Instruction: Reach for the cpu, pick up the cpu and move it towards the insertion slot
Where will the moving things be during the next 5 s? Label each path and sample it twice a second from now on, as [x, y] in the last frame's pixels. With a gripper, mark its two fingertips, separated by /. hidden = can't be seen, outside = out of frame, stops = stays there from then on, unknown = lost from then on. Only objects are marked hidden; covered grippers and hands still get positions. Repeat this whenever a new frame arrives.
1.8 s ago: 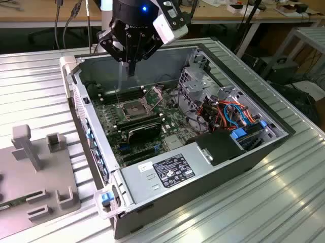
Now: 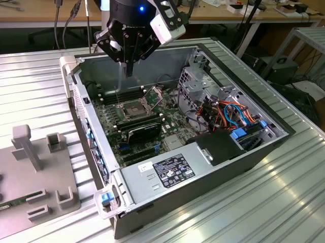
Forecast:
gripper: [128, 80]/[128, 80] [127, 80]/[127, 80] [126, 80]/[126, 80] [125, 80]/[125, 80] [124, 81]/[124, 81] [123, 81]/[123, 81] [122, 81]/[122, 81] [121, 81]/[121, 81] [120, 82]/[119, 82] [118, 82]/[118, 82] [117, 82]/[116, 82]

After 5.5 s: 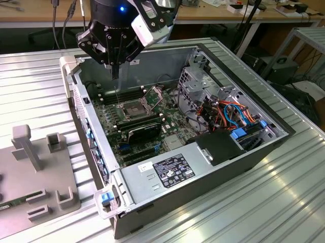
gripper: [115, 83]/[114, 83] [113, 83]/[113, 83] [111, 83]/[111, 83] [110, 84]/[110, 84] [107, 84]/[107, 84] [105, 85]/[104, 85] [102, 85]/[102, 85] [99, 86]/[99, 86] [96, 86]/[96, 86] [93, 87]/[92, 87] [90, 87]/[90, 87]

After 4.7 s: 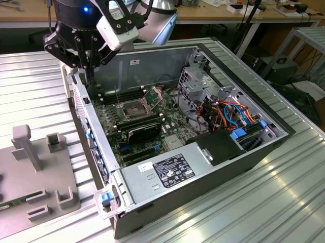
gripper: [91, 87]/[91, 87] [89, 88]/[89, 88] [87, 88]/[87, 88] [85, 88]/[85, 88] [83, 89]/[83, 89] [81, 89]/[81, 89] [79, 90]/[79, 90] [78, 90]/[77, 90] [77, 90]/[77, 90] stops

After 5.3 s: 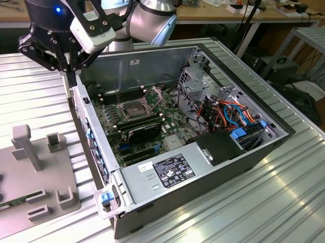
gripper: [74, 91]/[74, 91] [72, 91]/[72, 91] [71, 91]/[71, 91] [70, 91]/[69, 92] [69, 92]/[68, 92] [67, 92]/[67, 92] [65, 92]/[65, 92] [63, 93]/[62, 93] [59, 94]/[59, 94] [55, 94]/[55, 94] [50, 95]/[50, 95]

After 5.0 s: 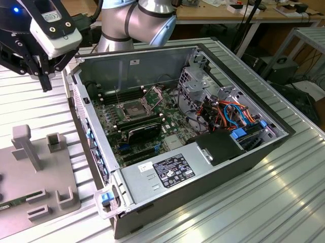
gripper: [50, 95]/[50, 95] [46, 96]/[45, 96] [41, 97]/[41, 97] [37, 98]/[36, 98] [31, 99]/[30, 99] [23, 101]/[23, 101] [15, 103]/[14, 103] [5, 107]/[4, 107] outside outside outside

